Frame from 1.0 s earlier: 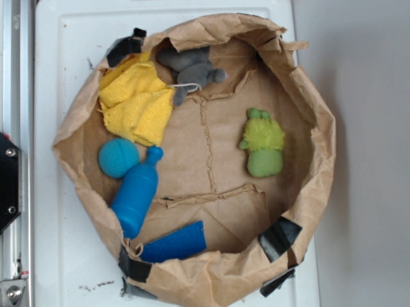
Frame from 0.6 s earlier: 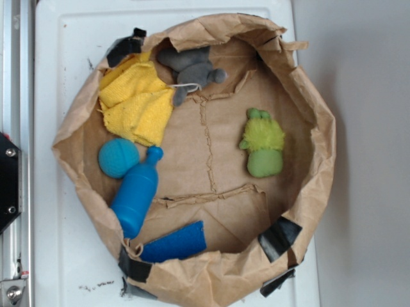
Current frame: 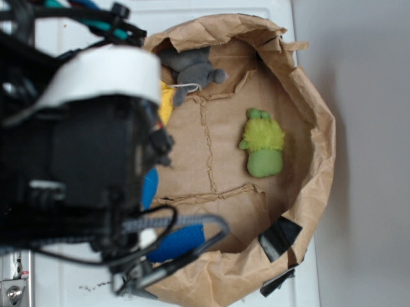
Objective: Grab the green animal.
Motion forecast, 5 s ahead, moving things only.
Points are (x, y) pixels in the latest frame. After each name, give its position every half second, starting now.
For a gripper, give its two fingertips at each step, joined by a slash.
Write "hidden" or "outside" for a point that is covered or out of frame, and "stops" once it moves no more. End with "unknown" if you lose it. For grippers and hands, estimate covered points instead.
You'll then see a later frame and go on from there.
black robot gripper: (48, 211)/(106, 235) (117, 162)/(169, 198) (154, 131)/(208, 157) (180, 111)/(238, 131) (187, 121)/(239, 138) (191, 135)/(234, 150) (192, 130)/(235, 145) (196, 127)/(240, 138) (208, 139)/(251, 150) (228, 137)/(271, 147) (241, 136)/(282, 143)

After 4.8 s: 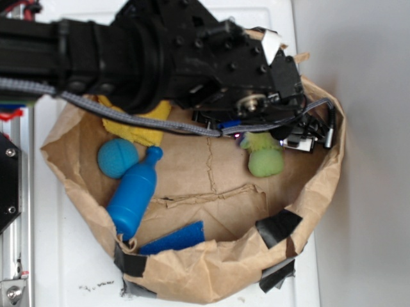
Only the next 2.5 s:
green plush animal: (263, 143) (265, 144) (266, 144) (263, 148) (240, 163) (222, 175)
black robot gripper: (239, 135)/(282, 143) (244, 137)/(282, 143) (250, 140)/(282, 144) (250, 145)/(278, 148) (229, 158)/(254, 168) (212, 169)/(235, 183)

